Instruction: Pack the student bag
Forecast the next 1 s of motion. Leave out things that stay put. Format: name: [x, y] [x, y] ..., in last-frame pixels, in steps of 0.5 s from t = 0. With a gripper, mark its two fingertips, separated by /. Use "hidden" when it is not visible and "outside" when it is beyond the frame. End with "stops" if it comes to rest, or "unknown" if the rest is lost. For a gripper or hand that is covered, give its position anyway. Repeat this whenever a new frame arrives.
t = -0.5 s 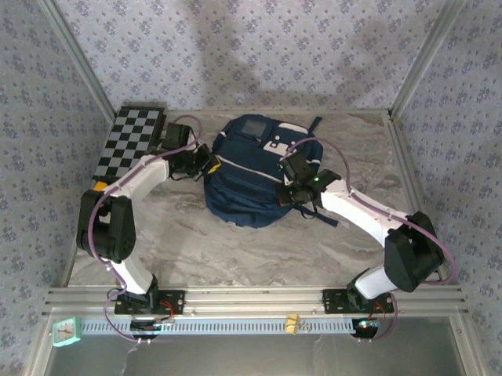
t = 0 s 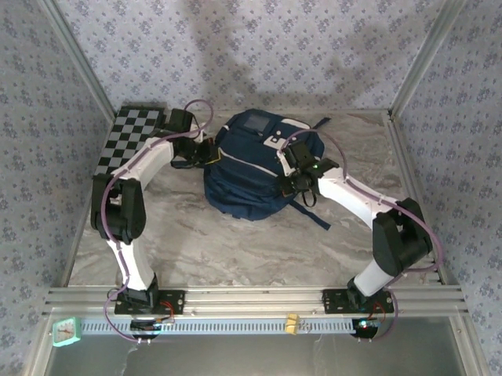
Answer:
left gripper: [220, 158]/[217, 153] [212, 162]/[209, 149] [182, 188]/[179, 176]
right gripper: [284, 195]/[281, 188] [297, 190]/[295, 174] [325, 195]/[326, 181]

